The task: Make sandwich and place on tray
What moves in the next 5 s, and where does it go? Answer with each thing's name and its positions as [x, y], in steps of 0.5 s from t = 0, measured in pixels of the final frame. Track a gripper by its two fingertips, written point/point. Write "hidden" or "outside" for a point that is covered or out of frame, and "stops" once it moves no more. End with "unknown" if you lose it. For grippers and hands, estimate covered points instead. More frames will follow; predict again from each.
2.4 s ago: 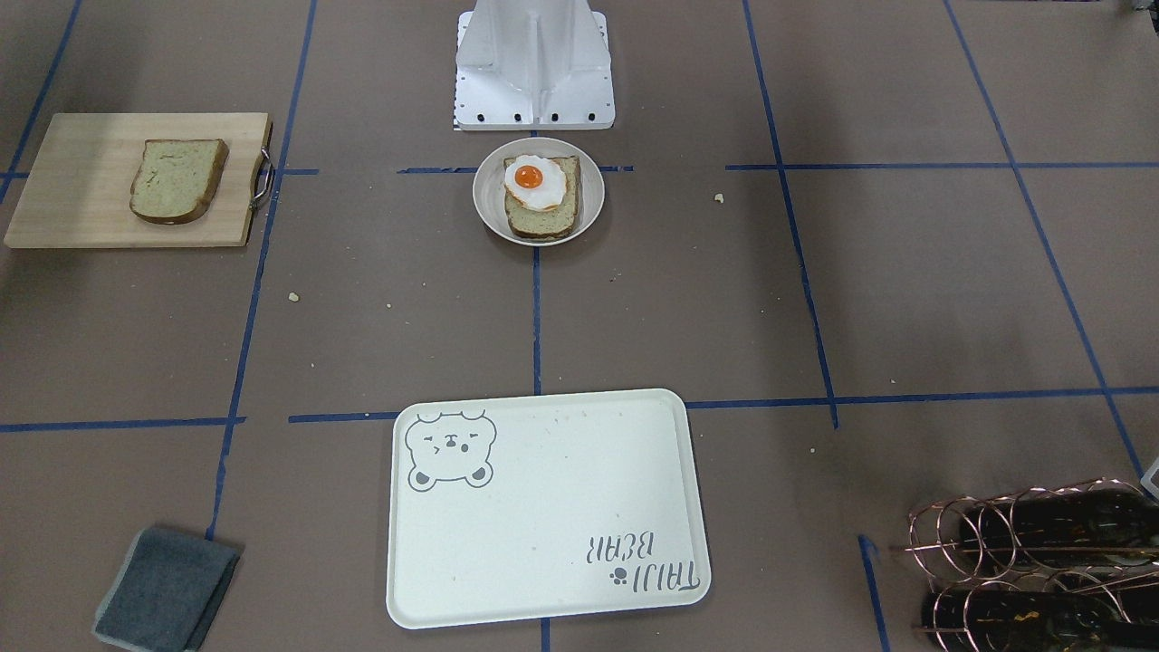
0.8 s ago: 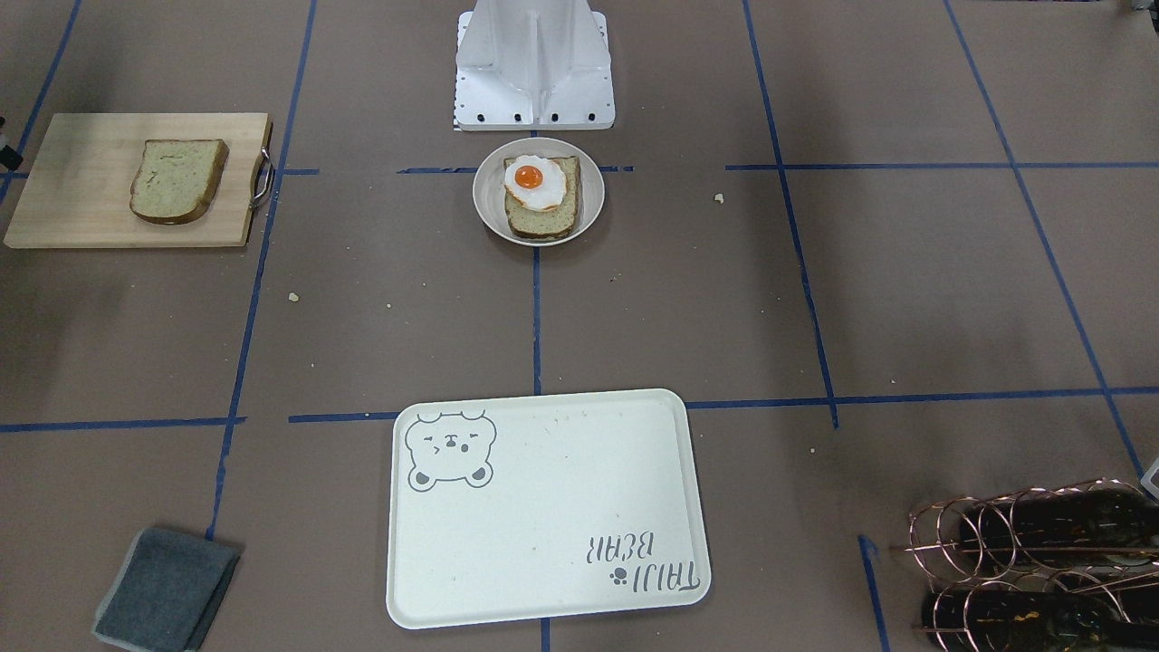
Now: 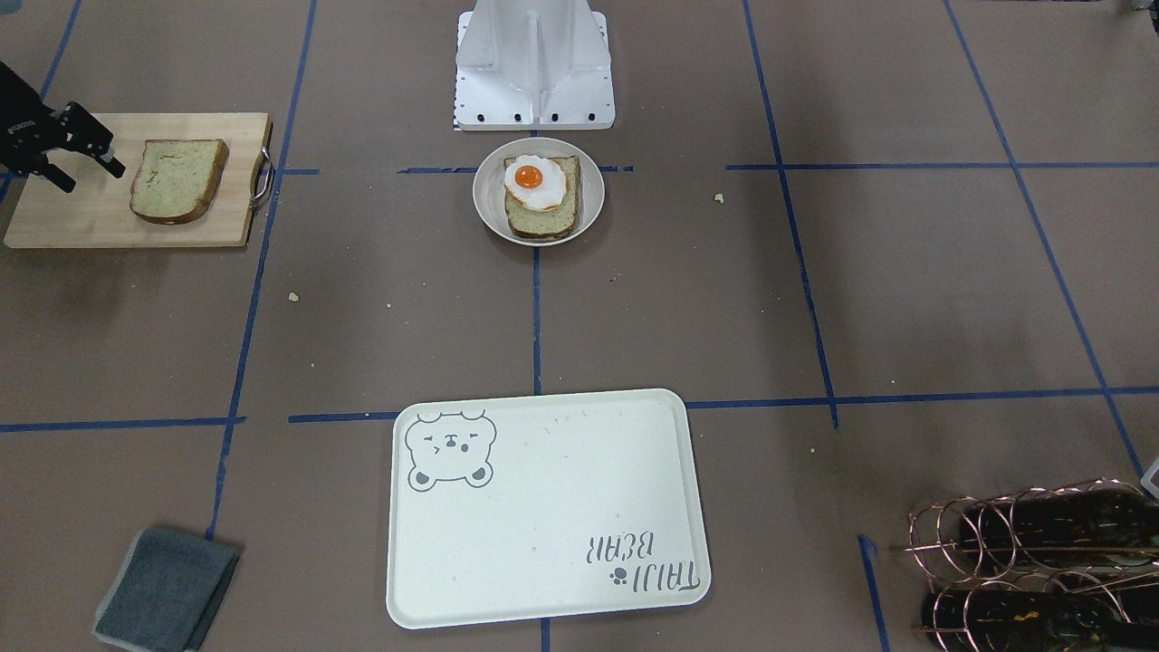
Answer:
plain bread slice: [177, 179] [177, 179] [181, 179] [191, 178] [252, 163] [317, 147] [411, 160] [507, 173] [537, 180] stops
robot's left gripper: outside/[1122, 186] outside/[1122, 186] outside/[1122, 186] outside/[1121, 186] outside/[1121, 186] outside/[1120, 185] outside/[1120, 185] outside/[1120, 185] outside/[1119, 185] outside/[1125, 189] outside/[1151, 222]
robot's right gripper: [121, 175]/[74, 188] [150, 176]/[105, 189] [164, 178]/[126, 189] [159, 182]/[154, 184] [193, 151]/[188, 154] [274, 146]/[271, 148] [421, 172]/[418, 173] [495, 179]/[492, 181] [510, 178]/[501, 182] [493, 190]/[448, 201] [344, 259]/[278, 265]

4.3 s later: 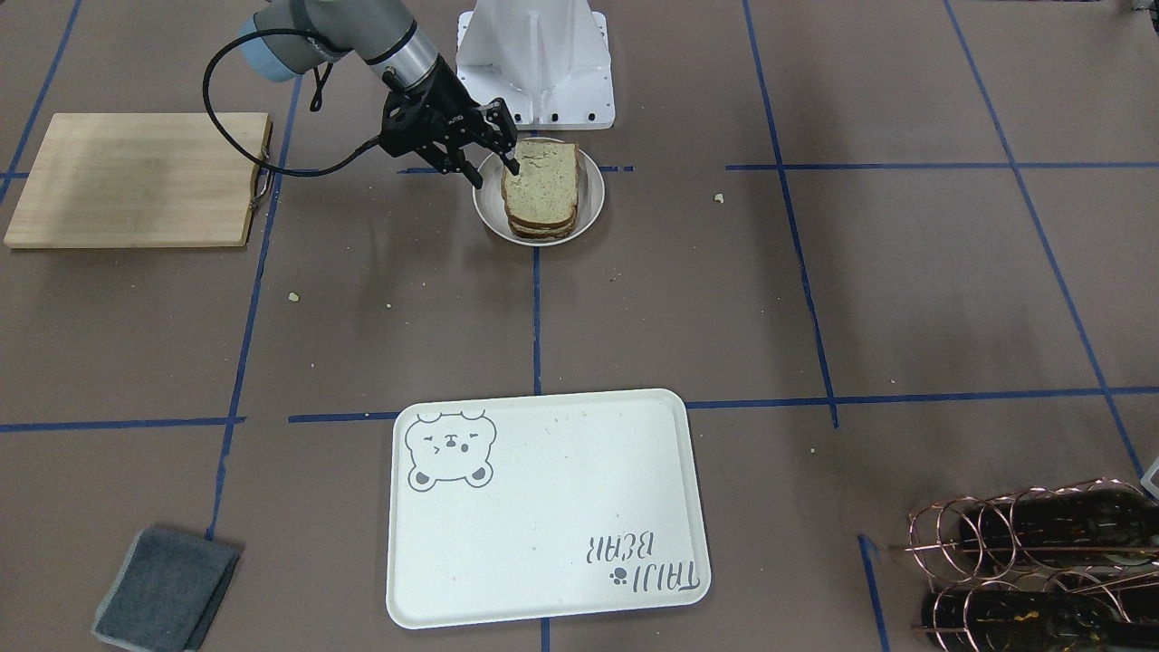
plain bread slice: [540, 183] [540, 183] [540, 183] [540, 183] [540, 183] [540, 183] [540, 183] [535, 181] [531, 194] [536, 295] [540, 395]
round white plate: [538, 192] [538, 192] [538, 192] [538, 192] [538, 192] [538, 192] [538, 192] [534, 190] [532, 203] [540, 302] [548, 401]
bread slice with egg topping: [541, 196] [541, 196] [541, 196] [541, 196] [541, 196] [541, 196] [541, 196] [538, 194] [535, 207] [542, 305] [550, 403]
robot's left gripper: outside/[1121, 186] outside/[1141, 207] outside/[1157, 247] [988, 284]/[917, 239] [752, 251]/[697, 223] [647, 215]/[603, 200] [603, 211]/[579, 205] [591, 208]/[574, 204] [576, 205]/[574, 204] [591, 262]/[588, 261] [602, 398]/[600, 397]
robot's right gripper: [513, 175]/[479, 188] [399, 242]/[337, 248] [188, 271]/[113, 282] outside outside outside stops

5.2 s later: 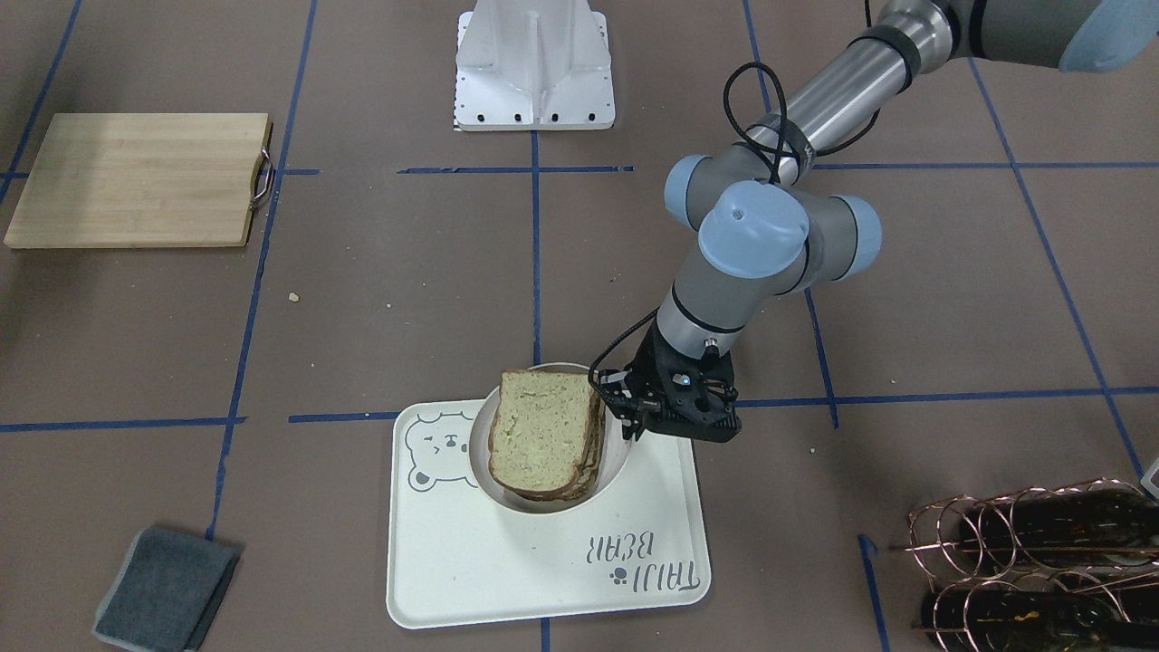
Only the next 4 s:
plain bread slice: [541, 433] [554, 450] [567, 467] stops
round white plate: [551, 438] [557, 453] [563, 467] stops
bread slice with egg topping: [552, 440] [560, 455] [567, 469] stops
robot's left gripper: [609, 440]/[606, 440] [619, 468]/[614, 467] [693, 471]/[631, 453] [864, 408]/[790, 378] [1111, 337]/[1032, 304] outside/[1127, 243] outside/[1124, 200] outside/[1141, 185] outside/[1146, 187]

